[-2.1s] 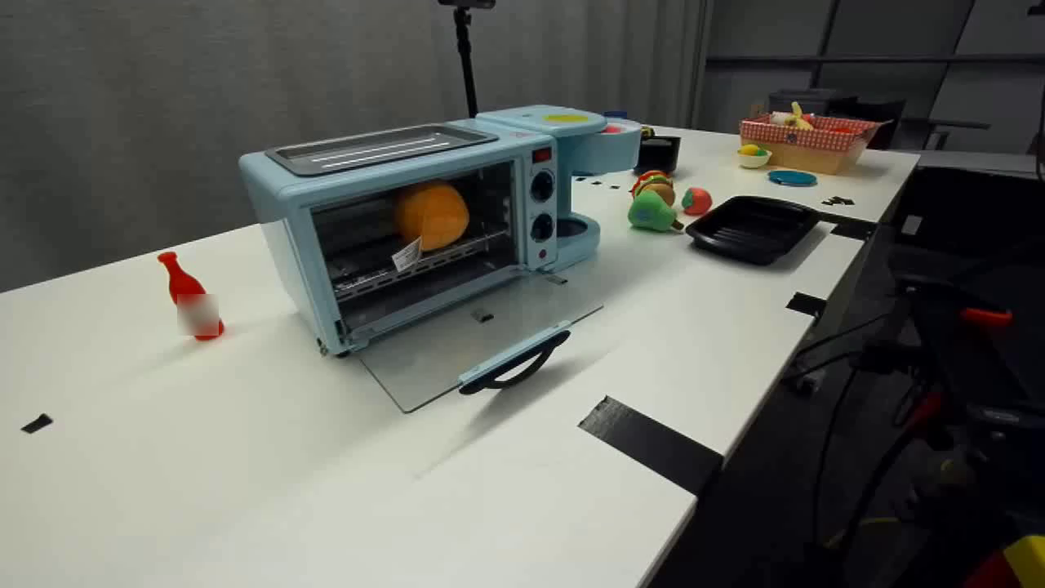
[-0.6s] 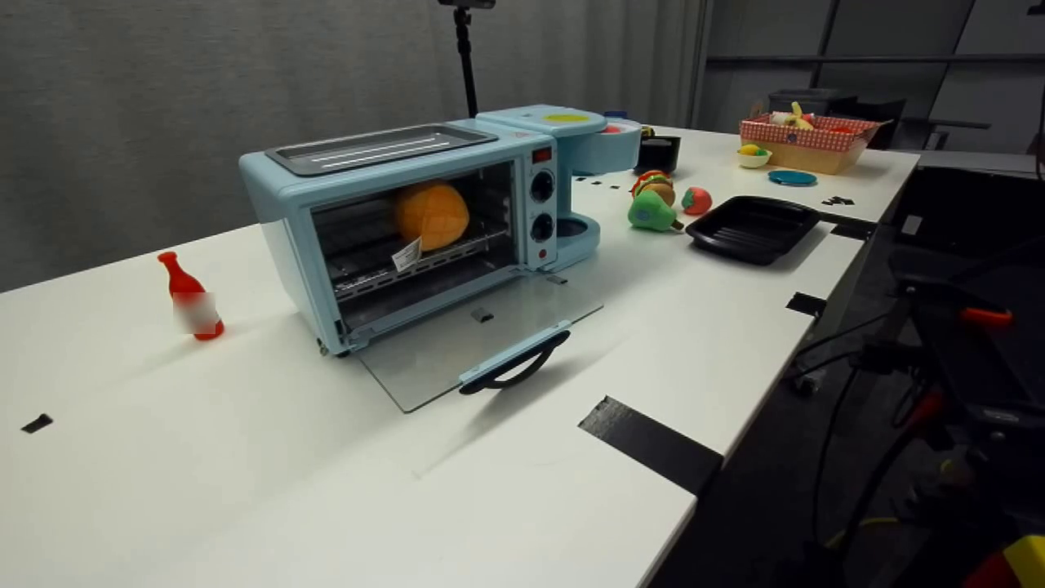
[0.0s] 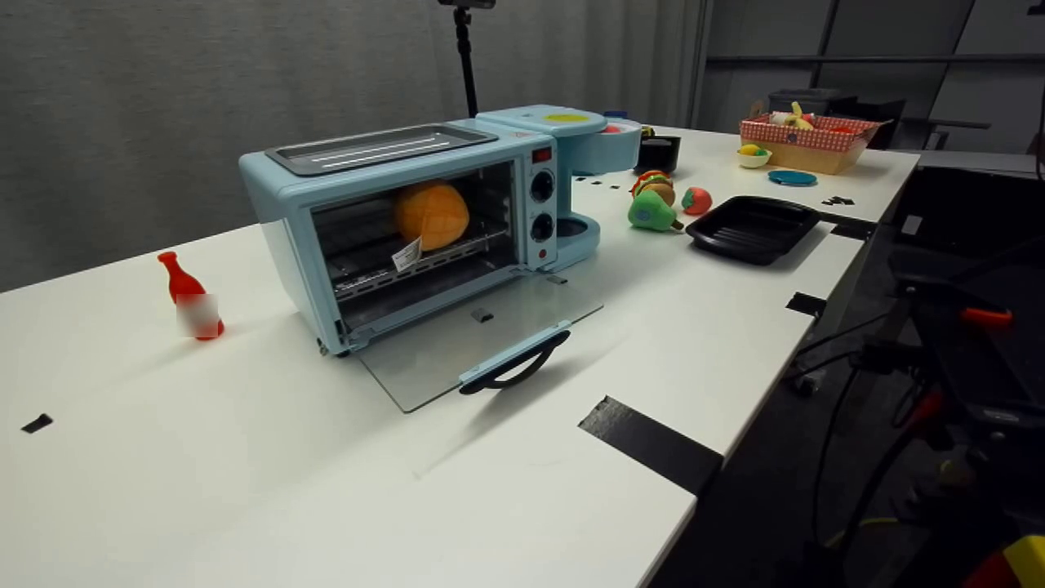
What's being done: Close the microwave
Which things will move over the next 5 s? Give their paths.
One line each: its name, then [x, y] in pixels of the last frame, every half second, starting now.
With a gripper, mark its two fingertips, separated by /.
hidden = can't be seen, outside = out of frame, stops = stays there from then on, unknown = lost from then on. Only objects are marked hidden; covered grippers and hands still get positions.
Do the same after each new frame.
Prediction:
gripper: outside outside outside outside [765, 93]/[781, 102] [747, 175]/[752, 201] [707, 233]/[700, 272] [704, 236]/[695, 275] [693, 294]/[673, 336] [663, 342]/[622, 385] [627, 358]/[572, 396]

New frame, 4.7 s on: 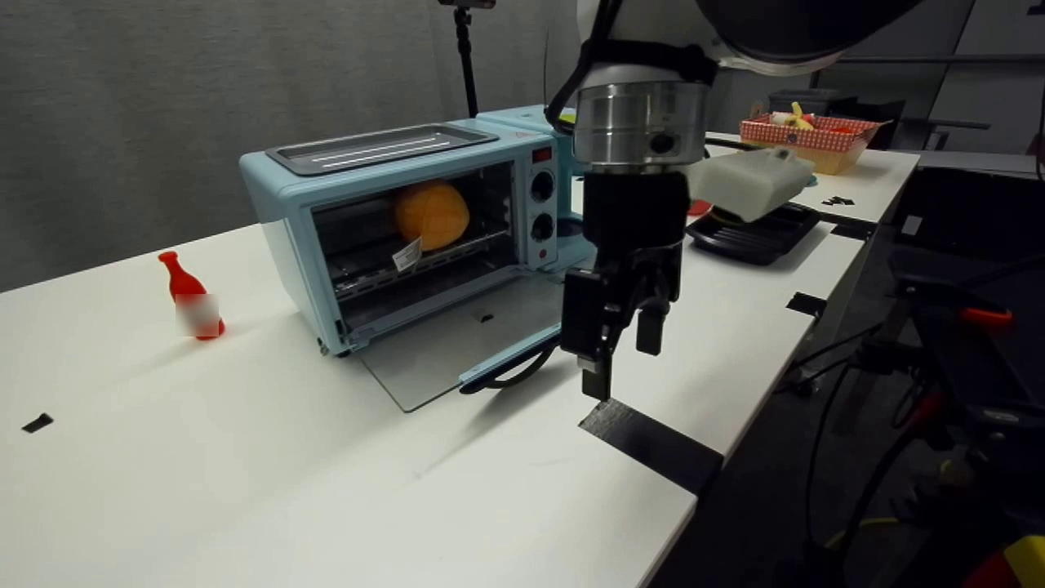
glass toaster oven door with black handle: [477, 338] [477, 338] [477, 338] [477, 337] [471, 315] [459, 287] [444, 268] [432, 253] [421, 240] stops
gripper: [647, 353]/[599, 393] [612, 358]/[555, 395] [591, 352]/[536, 389] [583, 345]/[528, 382] [580, 320]/[520, 357] [562, 257]/[498, 286] [547, 220]/[482, 245] [526, 193]/[459, 213] [514, 170]/[446, 188] [513, 155]/[441, 167] [538, 110]/[461, 112]

